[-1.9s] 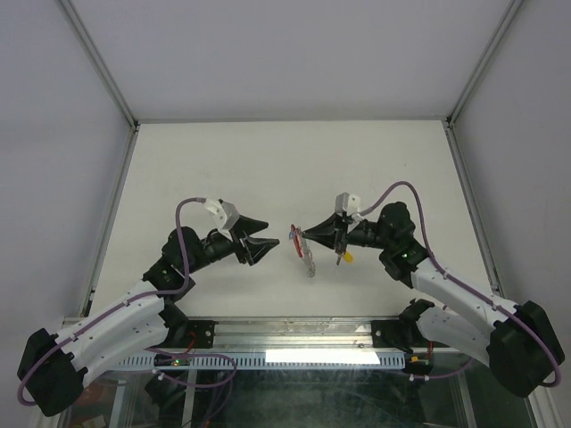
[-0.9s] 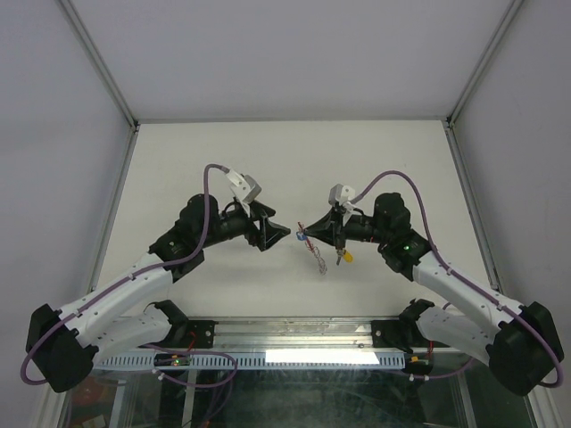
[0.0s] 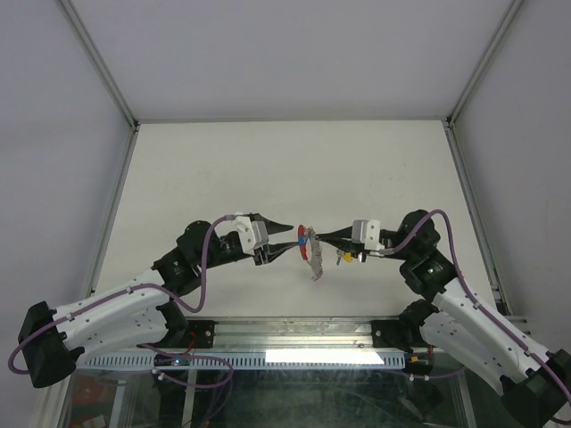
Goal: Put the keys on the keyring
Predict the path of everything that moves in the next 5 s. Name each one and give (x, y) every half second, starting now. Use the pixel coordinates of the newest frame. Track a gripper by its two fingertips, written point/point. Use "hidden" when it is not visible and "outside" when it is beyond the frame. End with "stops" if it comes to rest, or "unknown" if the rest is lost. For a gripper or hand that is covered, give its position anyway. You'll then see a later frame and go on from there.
robot's left gripper: (294, 228)/(298, 241) (303, 229)/(305, 240) (308, 233)/(310, 245) (311, 235)/(313, 242) (312, 237)/(313, 241) (311, 238)/(311, 239) (311, 238)/(311, 239) (311, 239)/(311, 240) (311, 239)/(311, 240) (309, 230)/(311, 238) (312, 231)/(314, 239)

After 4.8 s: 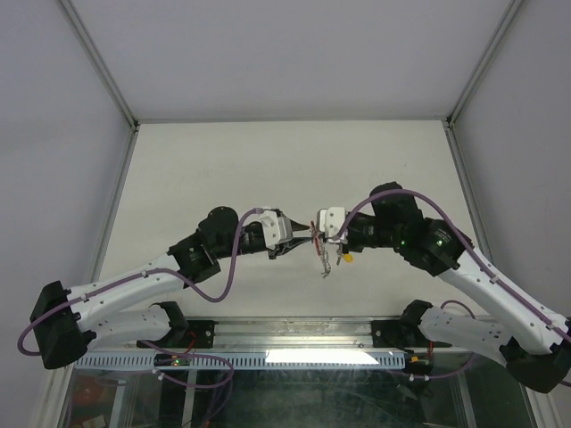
red-handled metal keyring holder: (320, 249) (320, 250) (315, 250) (311, 251) (315, 251) (314, 253) (313, 253) (313, 251) (312, 251) (308, 252) (303, 256)
robot's left gripper: (311, 229)/(312, 237) (313, 233)/(315, 241) (313, 237)/(314, 241) (313, 236)/(314, 242) (314, 235)/(315, 240) (314, 235)/(315, 237) (314, 233)/(315, 239) (314, 233)/(315, 239) (314, 234)/(315, 238) (315, 236)/(315, 237) (306, 241)/(307, 242)
robot's right gripper: (320, 235)/(320, 235) (318, 236)/(318, 236) (318, 237)/(318, 237) (318, 238)/(318, 238) (315, 236)/(315, 236) (315, 237)/(315, 237) (317, 237)/(317, 237) (316, 236)/(316, 236) (316, 236)/(316, 236) (316, 236)/(316, 236) (322, 247)/(325, 234)

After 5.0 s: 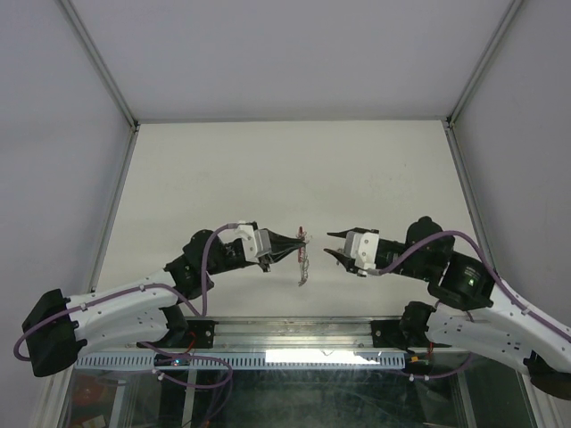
red-handled metal keyring holder: (302, 256) (298, 258) (295, 260) (290, 264) (284, 266) (289, 264) (292, 263) (290, 265) (287, 266) (289, 265) (295, 264)
robot's left gripper: (305, 241)/(306, 242) (296, 240)/(296, 241) (295, 246)/(295, 247) (296, 249)/(296, 250) (298, 250)/(298, 251) (299, 249)/(299, 250) stops
robot's right gripper: (323, 248)/(326, 235) (314, 259)/(315, 247) (302, 256)/(303, 246) (297, 257)/(298, 249) (296, 257)/(296, 253) (299, 259)/(299, 254) (299, 259)/(299, 251) (300, 255)/(301, 249) stops

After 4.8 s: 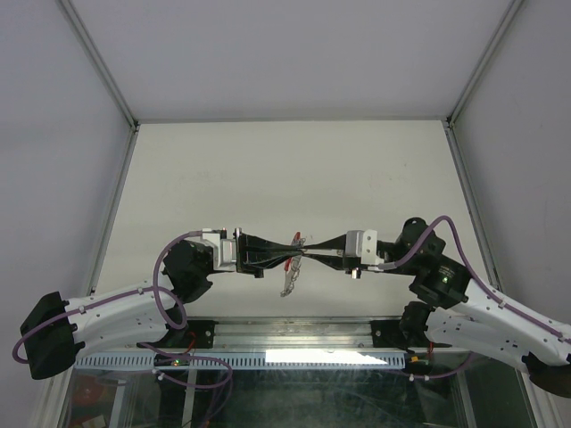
red-handled metal keyring holder: (293, 263) (301, 266) (301, 263) (306, 259) (313, 259) (312, 257) (312, 254) (310, 257) (308, 259) (309, 254) (302, 255)
robot's left gripper: (303, 249)/(303, 250) (305, 249)/(305, 250) (305, 248)/(305, 249) (305, 241)/(306, 249) (308, 237)/(309, 245) (310, 240)/(311, 245) (310, 241)/(311, 244) (310, 242)/(311, 244) (310, 243)/(310, 244) (307, 241)/(308, 242) (300, 239)/(300, 240)
robot's right gripper: (302, 254)/(302, 249) (303, 253)/(304, 248) (303, 251)/(303, 251) (312, 244)/(312, 244) (314, 244)/(314, 244) (314, 244)/(314, 244) (313, 244)/(313, 244) (312, 244)/(312, 244) (311, 243)/(311, 243) (314, 244)/(316, 229) (326, 226)/(336, 213)

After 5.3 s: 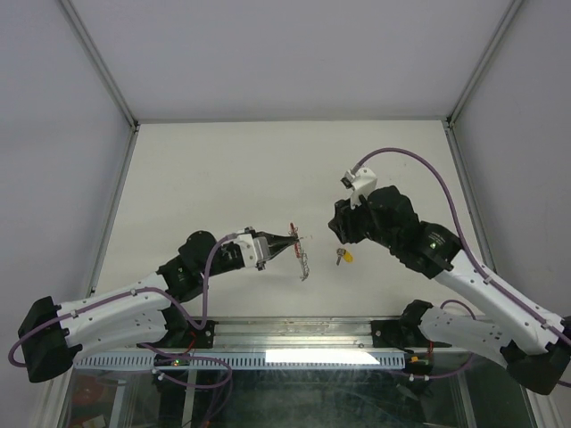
red-handled metal keyring holder: (299, 251) (298, 259) (296, 260) (291, 249) (289, 249) (287, 248) (285, 249) (284, 249) (282, 247) (281, 244) (280, 241)
key with yellow tag: (344, 256) (344, 256) (344, 256) (344, 256) (344, 256) (344, 256) (344, 256) (344, 256) (340, 253) (331, 246) (322, 238)
robot's left gripper: (298, 238)/(299, 239) (299, 243)/(299, 244) (296, 245)/(296, 246) (292, 241)/(293, 242) (291, 240)/(291, 241) (288, 239)/(288, 240) (288, 239)/(288, 240) (287, 239)/(287, 240) (286, 238)/(286, 239) (283, 237)/(284, 238) (280, 231)/(281, 232)
robot's right gripper: (330, 223)/(341, 217) (333, 232)/(343, 230) (331, 232)/(340, 231) (340, 246)/(349, 247) (335, 234)/(346, 229) (347, 250)/(352, 242) (340, 254)/(343, 245) (341, 253)/(343, 245) (340, 249)/(340, 248) (331, 239)/(331, 239) (321, 231)/(321, 231)

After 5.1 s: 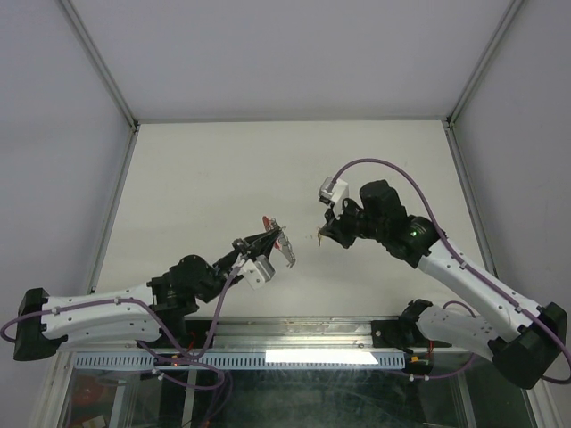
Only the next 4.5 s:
red-handled metal keyring holder: (279, 241) (286, 239) (295, 240) (297, 240) stops
key with yellow tag: (319, 236) (314, 236) (308, 236) (304, 235) stops
robot's left gripper: (280, 228)/(281, 229) (287, 225)/(287, 225) (294, 225)/(294, 226) (297, 226)/(298, 227) stops
robot's right gripper: (321, 231)/(321, 231) (315, 231)/(315, 231) (310, 231)/(310, 231) (305, 231)/(305, 231) (305, 229)/(305, 229) (305, 228)/(305, 228) (306, 226)/(306, 226) (307, 224)/(307, 224) (304, 228)/(304, 228) (315, 224)/(317, 218)

